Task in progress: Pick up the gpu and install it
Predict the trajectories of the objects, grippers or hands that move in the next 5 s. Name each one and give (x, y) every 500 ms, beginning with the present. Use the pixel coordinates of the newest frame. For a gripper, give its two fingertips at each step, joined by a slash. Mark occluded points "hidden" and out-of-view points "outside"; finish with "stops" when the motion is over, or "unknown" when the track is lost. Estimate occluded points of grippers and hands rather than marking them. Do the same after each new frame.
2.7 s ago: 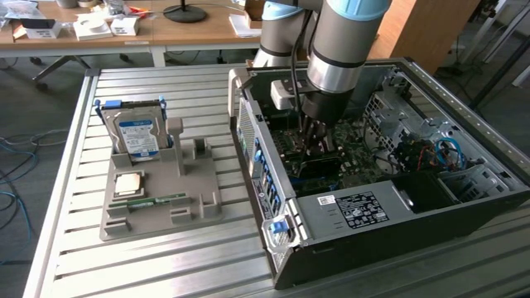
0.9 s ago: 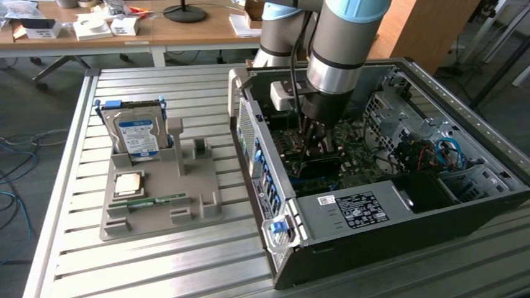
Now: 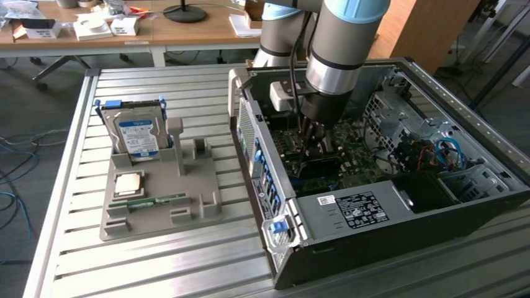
gripper: (306, 159)/(306, 159) (306, 159)/(306, 159) (306, 159)/(306, 159) (306, 159)/(306, 159) (306, 159)/(306, 160) (305, 160)/(305, 160) (305, 160)/(305, 160) (306, 158)/(306, 158) (307, 155)/(307, 156) (307, 152)/(308, 152) (309, 148)/(309, 148)

